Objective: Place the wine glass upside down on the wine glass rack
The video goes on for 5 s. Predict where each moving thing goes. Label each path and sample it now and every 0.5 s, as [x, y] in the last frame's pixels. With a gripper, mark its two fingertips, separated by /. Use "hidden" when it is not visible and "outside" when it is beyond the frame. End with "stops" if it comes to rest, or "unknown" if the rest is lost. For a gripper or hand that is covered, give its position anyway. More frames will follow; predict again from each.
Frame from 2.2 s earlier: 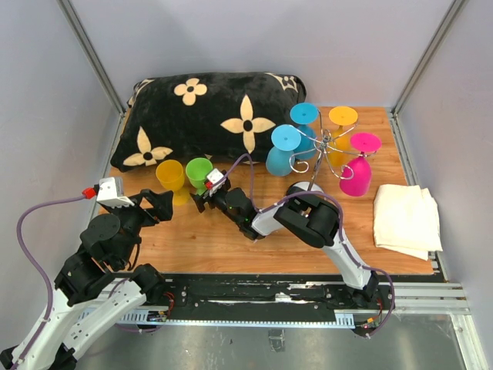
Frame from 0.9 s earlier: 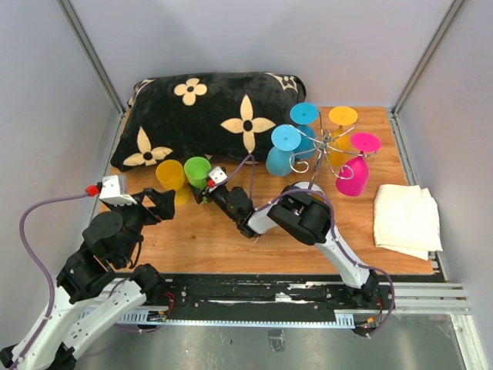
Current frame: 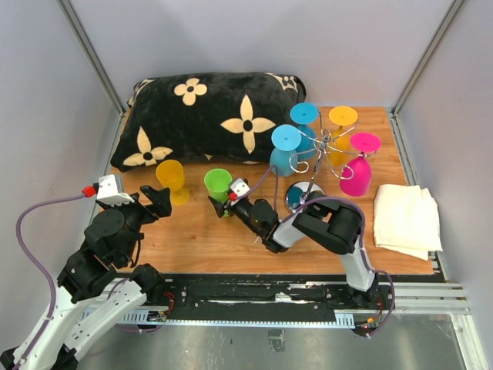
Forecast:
green plastic wine glass: [220, 189] [244, 200] [268, 211] [278, 212] [283, 210] [289, 209] [292, 210] [291, 212] [275, 209] [221, 185] [217, 197]
robot's left gripper: [139, 193]/[167, 187] [149, 191]/[175, 185] [181, 188]/[201, 187] [231, 205]/[244, 207] [252, 210]/[261, 211] [263, 218]/[269, 219] [266, 218]/[268, 218] [263, 213]/[263, 213] [241, 205]/[241, 205] [179, 184]/[180, 184] [180, 186]/[180, 186]
robot's right gripper: [208, 196]/[224, 182] [217, 227]/[234, 209] [247, 222]/[267, 203] [262, 218]/[283, 198] [262, 219]/[282, 197] [265, 217]/[285, 195] [269, 216]/[289, 194] [266, 222]/[290, 196] [267, 233]/[290, 209] [262, 252]/[283, 231] [248, 260]/[263, 238]

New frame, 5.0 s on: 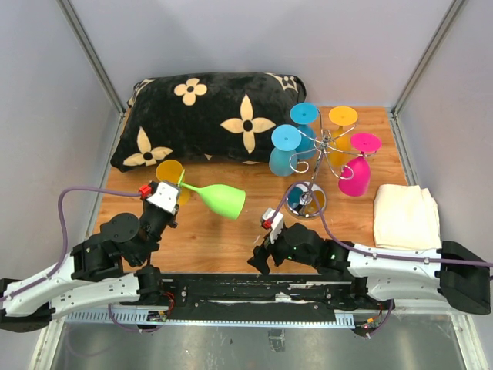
green plastic wine glass: [216, 198] [224, 214] [230, 219] [238, 227] [247, 235] [258, 238] [260, 240] [261, 239] [262, 238] [264, 237] [273, 233]
robot's left gripper: [181, 186]/[181, 186] [197, 196]/[197, 196] [210, 200]/[210, 200] [222, 206]/[222, 206] [238, 214]/[238, 214] [250, 217]/[250, 217] [251, 218]/[251, 218] [252, 216]/[252, 216] [252, 215]/[252, 215] [250, 212]/[250, 215] [244, 198]/[250, 215]
robot's right gripper: [248, 261]/[263, 239] [261, 265]/[275, 241] [260, 252]/[277, 232] [256, 244]/[277, 227] [256, 243]/[273, 226] [252, 242]/[264, 228] [254, 232]/[261, 225] [252, 228]/[258, 222] [252, 224]/[255, 221] [252, 221]/[255, 219] [268, 219]/[270, 216]

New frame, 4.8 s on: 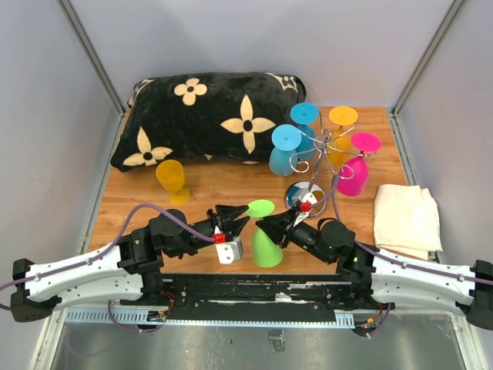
green plastic wine glass: [265, 236] [285, 231] [297, 223] [305, 212] [316, 205] [332, 206] [348, 207] [350, 201] [351, 195] [349, 188] [342, 185]
robot's left gripper: [248, 207]/[250, 217] [241, 175]/[254, 194] [254, 139]/[272, 154] [278, 154]/[293, 168] [278, 154]/[293, 167] [280, 151]/[295, 164] [286, 154]/[298, 165] [289, 157]/[295, 163] [290, 157]/[294, 161] [292, 156]/[295, 159] [295, 155]/[296, 156]
robot's right gripper: [257, 220]/[259, 218] [282, 218]/[285, 216] [304, 218]/[307, 215] [291, 216]/[293, 213] [309, 199]/[311, 197] [327, 197]/[330, 196] [356, 194]/[359, 193] [361, 192]/[365, 191] [355, 184]/[358, 183] [349, 175]/[352, 174] [341, 172]/[344, 171]

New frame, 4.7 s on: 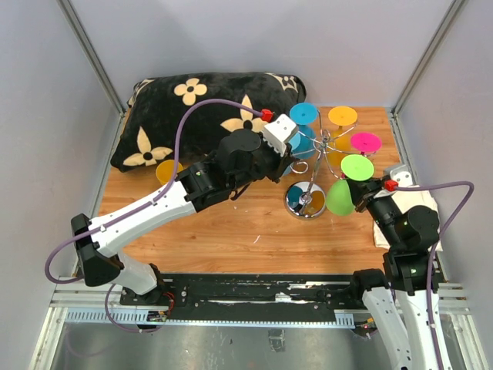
green plastic wine glass: [347, 186] [340, 185] [332, 184] [330, 183] [330, 183] [330, 183] [328, 182] [325, 181] [321, 182] [314, 189] [312, 186]
pink plastic wine glass: [357, 166] [355, 166] [353, 167] [354, 171] [355, 177] [355, 180] [354, 181] [353, 181] [351, 182] stops
robot's left gripper: [292, 156]/[295, 158] [295, 156]/[296, 156] [298, 158]/[299, 158] [297, 157]/[301, 161] [295, 134]/[311, 147] [323, 128]/[338, 138] [327, 136]/[331, 138] stops
robot's right gripper: [347, 174]/[350, 172] [338, 173]/[341, 171] [328, 173]/[331, 171] [327, 174]/[329, 172] [327, 174]/[330, 172] [327, 174]/[330, 172] [328, 173]/[331, 171] [324, 171]/[327, 169] [318, 171]/[320, 169] [311, 179]/[316, 172] [313, 180]/[317, 174]

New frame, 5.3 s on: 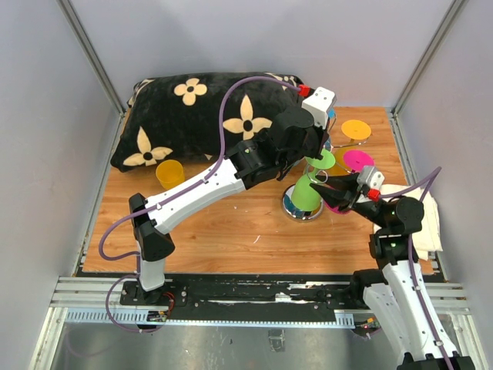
green plastic wine glass: [311, 183] [311, 183] [313, 182] [316, 181] [317, 181] [319, 180] [321, 181] [322, 181] [318, 182] [314, 187] [319, 187]
pink plastic wine glass: [347, 183] [347, 182] [350, 181] [353, 178] [354, 176] [355, 175] [355, 176] stops
robot's right gripper: [311, 182]/[315, 176] [314, 184]/[320, 176] [316, 179]/[325, 170] [316, 170]/[323, 163] [316, 172]/[322, 166] [318, 169]/[321, 165] [319, 168]/[322, 165] [321, 169]/[324, 167] [316, 173]/[318, 170] [312, 180]/[314, 177] [319, 186]/[322, 183]

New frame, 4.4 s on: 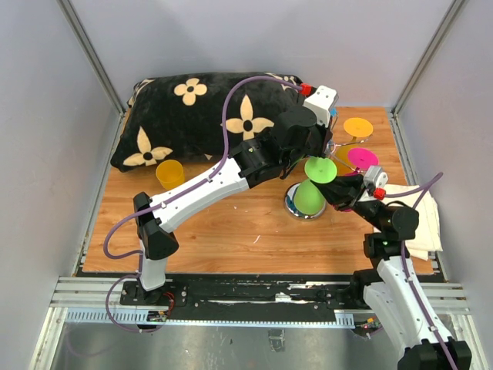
green plastic wine glass: [313, 187] [318, 187] [323, 188] [323, 190] [318, 193] stops
robot's left gripper: [331, 135]/[332, 135] [331, 135]/[332, 136] [331, 135]/[332, 136] [331, 135]/[332, 135] [325, 138]/[336, 143] [321, 129]/[337, 138] [245, 124]/[274, 138] [176, 170]/[204, 174] [154, 188]/[181, 189] [153, 196]/[180, 196] [158, 196]/[188, 196]
robot's right gripper: [312, 179]/[314, 176] [317, 186]/[319, 183] [325, 183]/[327, 180] [323, 188]/[333, 179] [330, 200]/[346, 190] [332, 211]/[356, 198] [326, 227]/[351, 205] [321, 259]/[333, 223] [293, 247]/[301, 211] [244, 257]/[255, 226] [226, 259]/[245, 235]

